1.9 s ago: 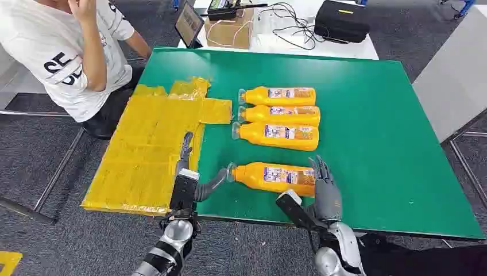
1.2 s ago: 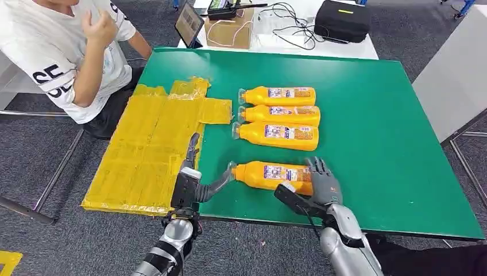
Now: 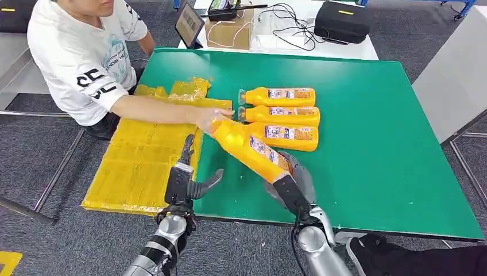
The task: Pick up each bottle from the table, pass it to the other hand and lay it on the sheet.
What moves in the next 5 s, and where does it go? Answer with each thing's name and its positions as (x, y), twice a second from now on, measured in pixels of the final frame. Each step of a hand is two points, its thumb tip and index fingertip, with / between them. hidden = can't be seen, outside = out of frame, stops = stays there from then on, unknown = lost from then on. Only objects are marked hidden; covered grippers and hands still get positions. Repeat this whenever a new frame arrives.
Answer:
orange detergent bottle: (253, 152) (236, 140) (217, 145) (216, 147) (226, 133) (237, 119) (204, 129) (161, 141) (156, 153) (150, 152) (148, 151)
orange detergent bottle: (278, 136) (284, 168) (287, 183) stops
left robot hand: (222, 170)/(192, 135) (232, 174)/(207, 139) (241, 178)/(212, 149) (235, 166)/(203, 140) (245, 150)/(212, 125) (254, 134)/(220, 110) (207, 141)/(196, 114) (180, 150)/(163, 125) (172, 161)/(162, 140) (162, 161)/(151, 129) (159, 161)/(143, 122)
right robot hand: (266, 185)/(281, 153) (247, 179)/(266, 146) (232, 190)/(248, 149) (228, 189)/(244, 154) (236, 185)/(256, 146) (243, 180)/(268, 139) (253, 167)/(282, 130) (255, 159)/(284, 122) (247, 156)/(273, 117) (248, 172)/(268, 130) (260, 175)/(275, 142)
human hand: (221, 124)/(234, 113) (239, 171)/(249, 166) (210, 158)/(223, 156) (148, 60)/(154, 64) (133, 50)/(140, 53) (119, 39)/(126, 43) (115, 37)/(123, 40) (139, 27)/(145, 32) (102, 1)/(113, 0) (110, 1)/(120, 0) (160, 40)/(173, 43)

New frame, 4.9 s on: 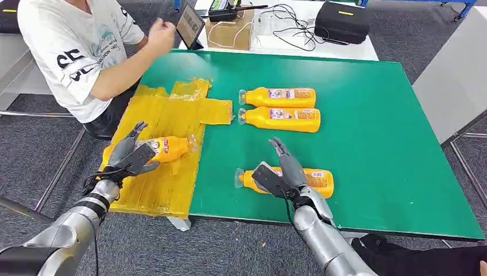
orange detergent bottle: (148, 151) (148, 151) (158, 119) (167, 91) (169, 86) stops
orange detergent bottle: (287, 182) (303, 175) (308, 175) (313, 174) (305, 166) (275, 155) (251, 151) (228, 148) (209, 141) (191, 135) (173, 128)
orange detergent bottle: (281, 119) (281, 119) (281, 119) (281, 119) (281, 119) (281, 120) (284, 123) (286, 126) (292, 147) (298, 168) (304, 190)
left robot hand: (158, 162)/(145, 123) (160, 154)/(138, 118) (169, 150)/(146, 114) (178, 148)/(155, 111) (189, 150)/(169, 112) (202, 150)/(183, 115) (216, 150)/(195, 120) (229, 149)/(207, 126) (216, 143)/(193, 118) (202, 137)/(180, 110) (189, 131)/(166, 102)
right robot hand: (256, 174)/(271, 140) (272, 181)/(290, 149) (286, 184)/(306, 152) (299, 186)/(320, 156) (295, 181)/(311, 156) (273, 172)/(288, 146) (249, 172)/(264, 144) (224, 172)/(240, 143) (230, 165)/(250, 131) (236, 158)/(260, 119) (241, 150)/(270, 108)
human hand: (160, 19)/(171, 24) (162, 126)/(182, 120) (175, 110)/(192, 103) (186, 96)/(200, 89) (162, 73)/(174, 71) (121, 43)/(131, 46) (184, 89)/(194, 87) (247, 135)/(258, 128) (254, 150)/(259, 149) (262, 166)/(260, 171) (269, 181)/(262, 192)

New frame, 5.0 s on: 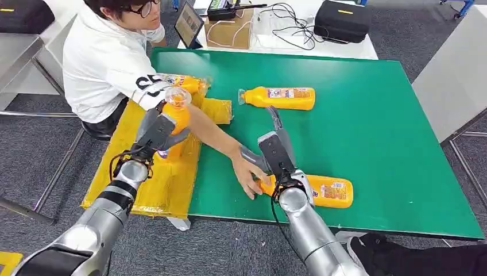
orange detergent bottle: (173, 128) (165, 141) (158, 154) (156, 156) (155, 156) (154, 144) (154, 129) (155, 119) (157, 111) (159, 103) (158, 103)
orange detergent bottle: (304, 190) (302, 188) (301, 187) (301, 186) (301, 185) (302, 185) (304, 185) (308, 182) (313, 179) (317, 175) (277, 153)
left robot hand: (189, 131)/(166, 102) (184, 148)/(176, 122) (179, 166)/(185, 142) (179, 169)/(186, 141) (176, 167)/(175, 133) (169, 156)/(170, 125) (161, 143)/(167, 117) (172, 146)/(173, 117) (187, 154)/(181, 118) (203, 161)/(189, 119) (214, 156)/(199, 117)
right robot hand: (241, 150)/(270, 108) (242, 151)/(269, 110) (243, 152)/(267, 112) (251, 162)/(268, 122) (260, 175)/(279, 136) (271, 189)/(289, 151) (282, 202)/(297, 167) (293, 201)/(308, 169) (303, 196)/(321, 168) (313, 191)/(333, 167) (282, 174)/(295, 150)
human hand: (269, 181)/(262, 192) (191, 115)/(192, 119) (113, 48)/(121, 46) (120, 37)/(129, 40) (115, 48)/(124, 52) (118, 73)/(123, 80) (125, 101)/(126, 113) (114, 76)/(120, 86) (97, 38)/(111, 43) (81, 0)/(103, 0) (81, 0)/(102, 0)

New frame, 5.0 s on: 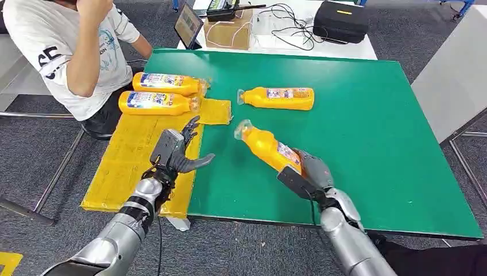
orange detergent bottle: (277, 153) (239, 140) (229, 139) (218, 138) (204, 136) (172, 128) (150, 130) (157, 153) (157, 156) stops
orange detergent bottle: (279, 98) (279, 98) (279, 98) (279, 98) (279, 98) (279, 98) (279, 98) (283, 123) (286, 164) (281, 177) (281, 177)
left robot hand: (214, 156)/(199, 117) (236, 158)/(215, 129) (232, 157)/(210, 129) (228, 156)/(204, 128) (218, 153)/(194, 126) (185, 145)/(161, 118) (162, 145)/(147, 118) (175, 165)/(177, 140) (175, 165)/(178, 143) (175, 165)/(178, 139) (175, 166)/(176, 133)
right robot hand: (282, 174)/(295, 150) (247, 169)/(261, 141) (232, 173)/(248, 140) (217, 177)/(235, 138) (208, 178)/(229, 136) (221, 170)/(245, 127) (232, 164)/(257, 120) (229, 164)/(253, 120) (228, 165)/(250, 120) (228, 167)/(250, 122) (240, 172)/(260, 133)
human hand: (81, 0)/(102, 0) (79, 0)/(99, 0) (85, 1)/(102, 0) (90, 1)/(104, 0) (94, 5)/(106, 4) (93, 24)/(105, 23) (125, 50)/(139, 47) (229, 111)/(244, 103) (248, 156)/(252, 161) (190, 114)/(188, 133) (104, 76)/(110, 82)

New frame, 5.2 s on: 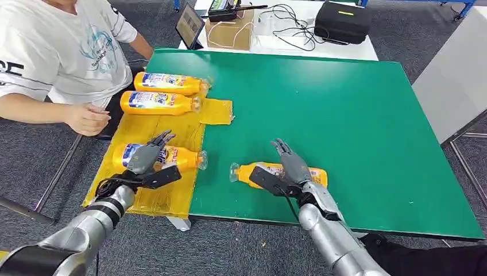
orange detergent bottle: (158, 158) (158, 158) (149, 134) (147, 120) (152, 117) stops
orange detergent bottle: (281, 177) (284, 173) (285, 172) (273, 170) (248, 143) (227, 130) (212, 129) (214, 127) (207, 119) (178, 126) (163, 138)
left robot hand: (174, 168)/(174, 133) (173, 161)/(163, 125) (176, 156)/(162, 119) (187, 155)/(175, 116) (211, 159)/(199, 122) (223, 159)/(207, 128) (228, 154)/(204, 131) (230, 142)/(204, 122) (224, 130)/(196, 109) (193, 139)/(168, 114) (177, 148)/(161, 124)
right robot hand: (252, 175)/(272, 142) (275, 182)/(294, 150) (289, 187)/(306, 158) (285, 187)/(299, 163) (261, 173)/(276, 145) (241, 169)/(256, 137) (227, 172)/(242, 138) (224, 168)/(240, 135) (233, 179)/(248, 137) (242, 170)/(261, 129) (245, 165)/(266, 126)
human hand: (107, 111)/(110, 117) (120, 132)/(112, 153) (120, 115)/(116, 133) (118, 102)/(119, 116) (115, 99)/(114, 112) (121, 82)/(122, 94) (131, 60)/(137, 72) outside outside outside outside

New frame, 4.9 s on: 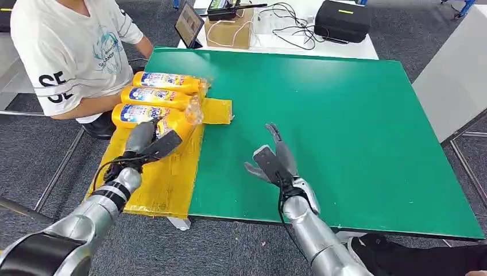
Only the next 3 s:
orange detergent bottle: (166, 132) (156, 154) stops
left robot hand: (179, 142)/(158, 118) (170, 165)/(170, 141) (170, 165)/(170, 142) (171, 166)/(172, 138) (172, 168)/(173, 135) (171, 170)/(173, 133) (193, 159)/(170, 116)
right robot hand: (246, 164)/(267, 125) (243, 166)/(265, 127) (242, 168)/(263, 129) (245, 166)/(266, 127) (247, 164)/(269, 125) (249, 164)/(270, 125) (249, 165)/(279, 127)
human hand: outside outside outside outside outside (90, 9)/(108, 2) (81, 4)/(93, 0)

